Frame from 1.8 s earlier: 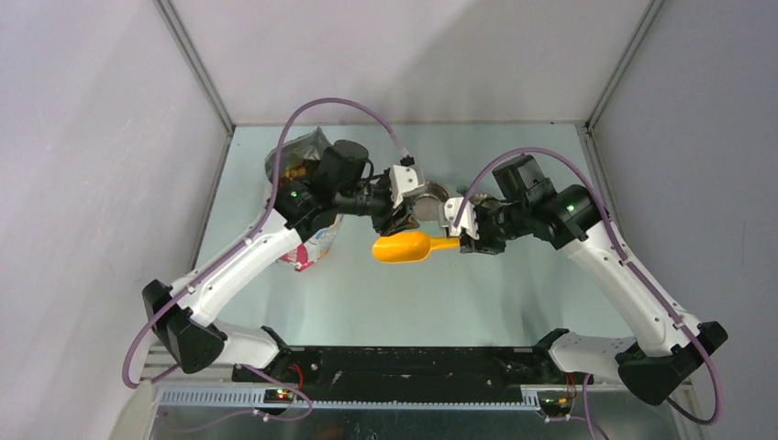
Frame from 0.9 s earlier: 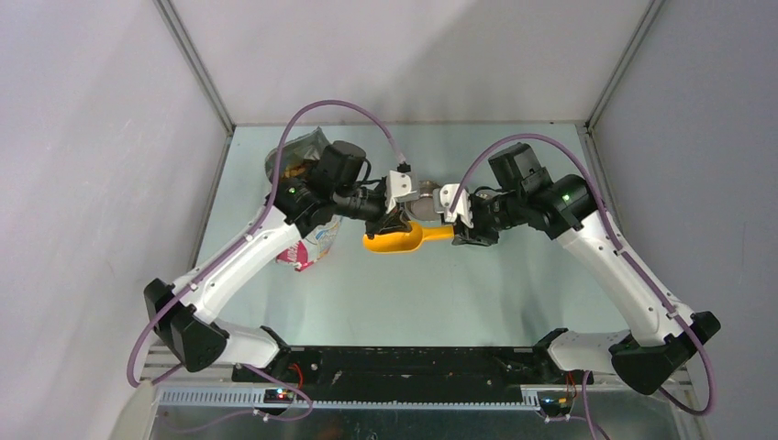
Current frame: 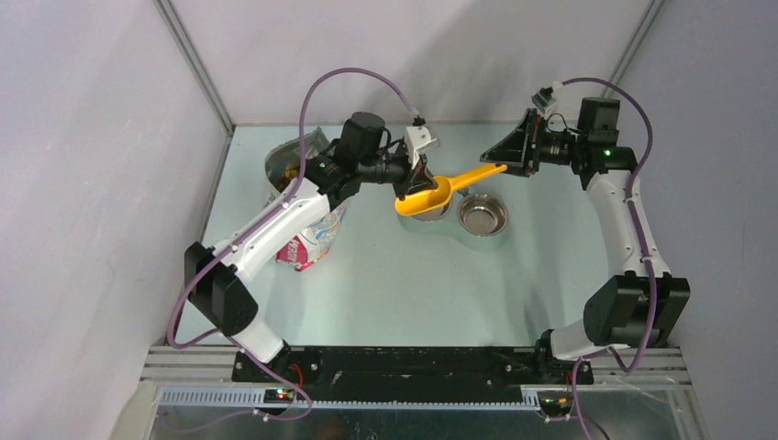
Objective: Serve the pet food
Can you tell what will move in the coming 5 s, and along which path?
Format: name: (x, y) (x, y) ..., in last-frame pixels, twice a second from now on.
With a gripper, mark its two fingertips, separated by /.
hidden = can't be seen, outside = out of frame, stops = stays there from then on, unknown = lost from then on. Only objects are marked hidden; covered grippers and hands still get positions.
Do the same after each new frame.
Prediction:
yellow plastic scoop: (439, 192) (438, 186) (442, 191) (442, 193) (442, 195) (450, 192) (439, 167) (395, 147) (344, 155) (336, 174) (327, 187)
robot's left gripper: (438, 186)/(438, 186) (438, 178)/(438, 178) (446, 182)/(446, 182) (447, 181)/(447, 181) (447, 181)/(447, 181) (413, 158)/(429, 180) (260, 135)/(296, 145) (271, 164)/(279, 166) (295, 171)/(295, 171) (298, 171)/(298, 171) (306, 173)/(306, 173)
robot's right gripper: (480, 158)/(486, 166) (476, 163)/(479, 169) (471, 164)/(475, 169) (470, 169)/(473, 173) (470, 175)/(472, 177) (486, 176)/(488, 177) (466, 152)/(471, 148) (412, 144)/(418, 140) (357, 143)/(362, 138) (342, 164)/(348, 160) (330, 182)/(336, 178)

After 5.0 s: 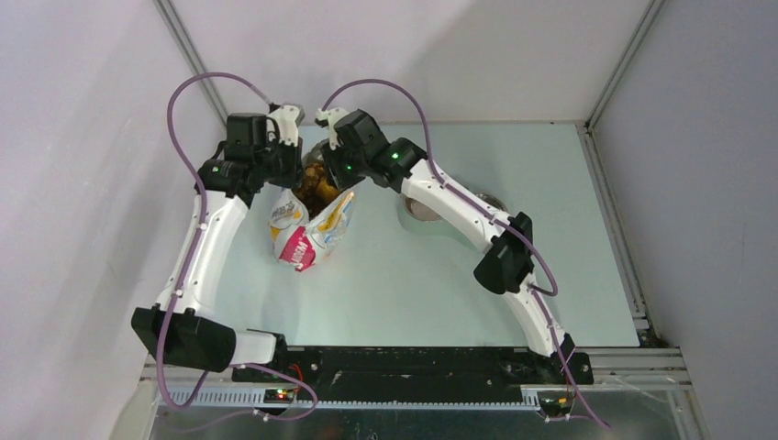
yellow plastic scoop: (327, 187) (326, 189) (326, 185) (326, 178) (329, 173) (333, 170) (337, 169) (332, 173) (338, 166) (347, 156) (372, 144)
robot's left gripper: (306, 173)/(306, 173) (304, 168)/(304, 168) (305, 170)/(305, 170) (296, 167)/(296, 167) (289, 165)/(289, 165) (288, 165)/(288, 165) (289, 165)/(289, 165) (289, 166)/(289, 166) (290, 166)/(290, 166) (286, 166)/(286, 166) (277, 164)/(277, 164)
robot's right gripper: (331, 181)/(337, 177) (331, 192)/(336, 189) (333, 168)/(337, 169) (350, 158)/(352, 162) (354, 157)/(356, 161) (361, 150)/(364, 154) (367, 154)/(370, 158) (357, 156)/(361, 159) (366, 156)/(369, 160) (379, 143)/(380, 148) (405, 132)/(405, 137)

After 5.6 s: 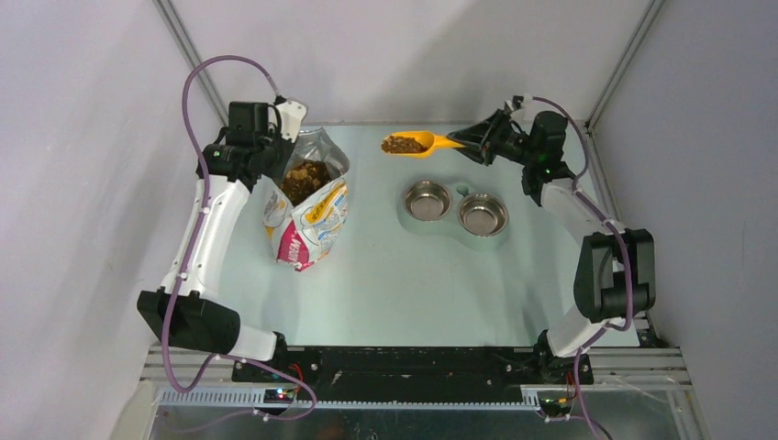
yellow plastic scoop: (416, 143) (459, 166) (468, 183) (464, 191) (456, 193) (452, 189) (442, 161) (374, 141) (336, 162) (325, 179) (321, 188)
robot's left gripper: (280, 163)/(280, 163) (286, 165)/(286, 165) (286, 167)/(286, 167) (288, 169)/(288, 169) (289, 169)/(289, 169) (288, 169)/(288, 169) (286, 165)/(293, 168) (291, 164)/(291, 164) (293, 168)/(293, 168) stops
robot's right gripper: (449, 136)/(449, 141) (486, 161)/(487, 166) (489, 174)/(491, 179) (481, 186)/(485, 189) (470, 181)/(476, 182) (458, 182)/(464, 180) (451, 164)/(457, 159) (395, 123)/(400, 117) (340, 159)/(344, 154) (332, 176)/(338, 173) (321, 189)/(327, 185)

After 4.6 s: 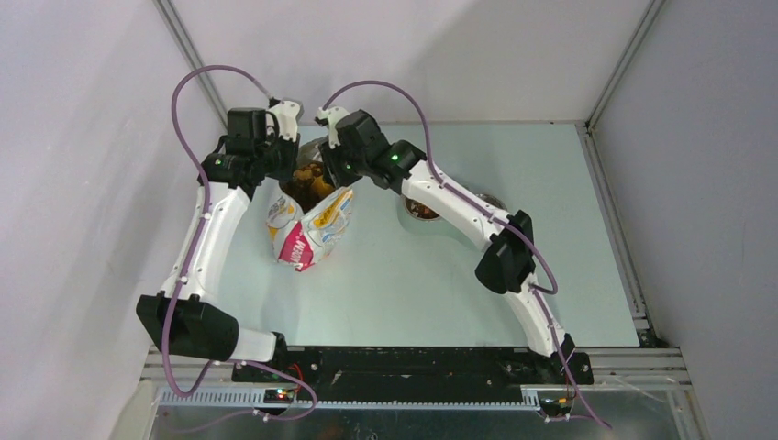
yellow plastic scoop: (323, 182) (320, 191) (320, 186) (321, 181) (320, 177) (319, 173) (318, 169) (323, 173) (322, 165) (334, 167) (366, 154)
robot's left gripper: (298, 166)/(298, 166) (298, 165)/(298, 165) (296, 162)/(296, 162) (285, 166)/(285, 166) (282, 165)/(282, 165) stops
robot's right gripper: (326, 180)/(332, 176) (319, 194)/(324, 190) (319, 193)/(323, 191) (335, 170)/(339, 171) (342, 160)/(345, 164) (340, 158)/(343, 160) (348, 149)/(349, 153) (355, 156)/(355, 161) (356, 152)/(356, 156) (367, 153)/(367, 158) (400, 140)/(399, 144)

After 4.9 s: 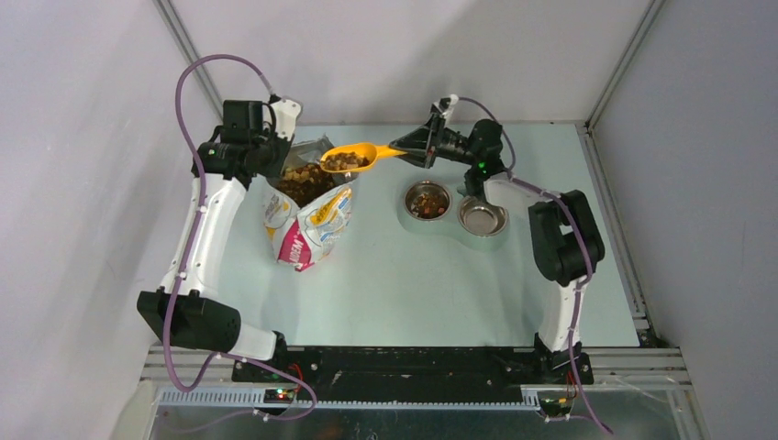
yellow plastic scoop: (356, 157) (401, 146) (452, 149) (490, 165) (507, 183) (512, 202) (513, 209) (515, 204) (507, 191) (477, 148) (385, 160)
robot's right gripper: (390, 145)/(390, 149) (436, 137)/(435, 141) (484, 145)/(484, 149) (522, 163)/(522, 168) (538, 182)/(538, 186) (537, 205)/(539, 209) (527, 198)/(532, 201) (528, 190)/(535, 191) (521, 187)/(528, 186) (490, 133)/(497, 130) (379, 113)/(385, 109)

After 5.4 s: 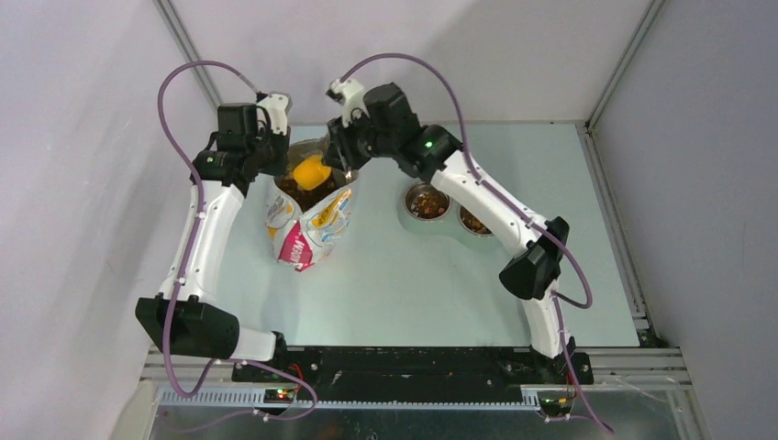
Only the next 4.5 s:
yellow plastic scoop: (314, 170) (315, 181) (315, 188) (313, 192) (304, 183) (307, 176) (311, 175) (310, 172) (315, 164) (327, 163)
robot's left gripper: (289, 160)/(289, 160) (290, 161)/(290, 161) (290, 164)/(290, 164) (290, 163)/(290, 163) (290, 158)/(290, 158) (283, 157)/(283, 157) (281, 157)/(281, 157) (279, 157)/(279, 157) (273, 157)/(273, 157) (271, 155)/(271, 155)
robot's right gripper: (325, 159)/(330, 155) (328, 161)/(335, 157) (317, 197)/(323, 192) (313, 196)/(318, 193) (315, 169)/(318, 171) (325, 159)/(329, 161) (332, 159)/(336, 161) (331, 156)/(333, 160) (351, 147)/(352, 152) (356, 147)/(357, 152)

